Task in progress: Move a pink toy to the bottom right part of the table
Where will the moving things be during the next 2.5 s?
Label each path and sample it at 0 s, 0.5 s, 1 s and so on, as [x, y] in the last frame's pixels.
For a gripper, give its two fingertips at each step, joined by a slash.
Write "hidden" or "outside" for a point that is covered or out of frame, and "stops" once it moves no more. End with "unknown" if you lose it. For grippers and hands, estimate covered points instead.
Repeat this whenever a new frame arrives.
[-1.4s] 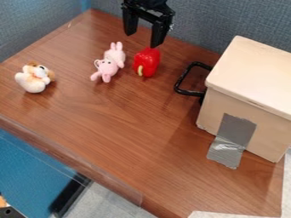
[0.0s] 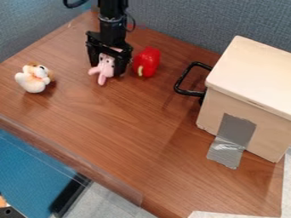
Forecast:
pink plush bunny: [109, 63] [123, 62] [128, 77] [113, 103] [108, 116] [108, 116]
black robot gripper: [95, 66]/[118, 76] [108, 64]/[127, 75] [113, 79]/[129, 91] [98, 102]/[115, 117] [90, 107]/[112, 125] [91, 92]/[114, 112]

